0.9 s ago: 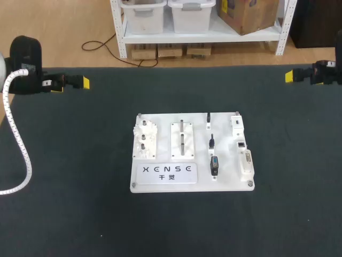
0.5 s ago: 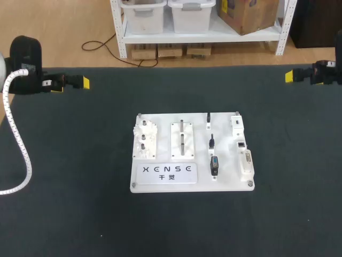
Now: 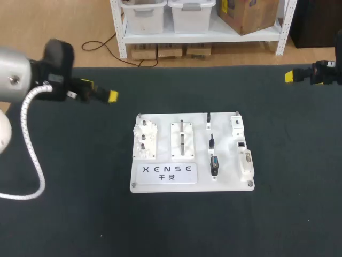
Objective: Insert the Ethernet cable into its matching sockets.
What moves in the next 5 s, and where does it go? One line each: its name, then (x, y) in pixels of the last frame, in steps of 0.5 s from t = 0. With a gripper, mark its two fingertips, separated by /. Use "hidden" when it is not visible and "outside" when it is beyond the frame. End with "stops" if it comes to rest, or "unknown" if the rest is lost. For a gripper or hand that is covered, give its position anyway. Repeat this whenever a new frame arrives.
robot's left gripper: (94, 92)/(116, 101) (137, 106)/(147, 127) (154, 114)/(155, 141) (157, 124)/(158, 150) stops
robot's right gripper: (285, 85)/(308, 87) (285, 85)/(308, 87) (285, 85)/(308, 87) (285, 85)/(308, 86) (284, 85)/(308, 87) (246, 88)/(272, 89) (211, 123)/(242, 122) (200, 142)/(231, 138) (200, 148)/(229, 144) (206, 149)/(219, 147) (209, 148)/(214, 147)

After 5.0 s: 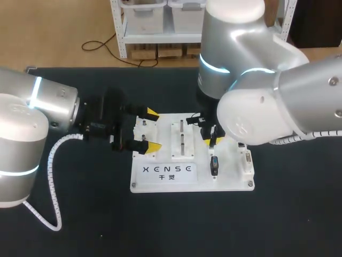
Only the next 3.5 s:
black Ethernet plug: (213, 141) (224, 139) (236, 136) (243, 136) stops
robot's right gripper: (209, 148)/(214, 147) (216, 138)/(220, 137) (233, 138)/(238, 137) (240, 143)/(245, 142) stops

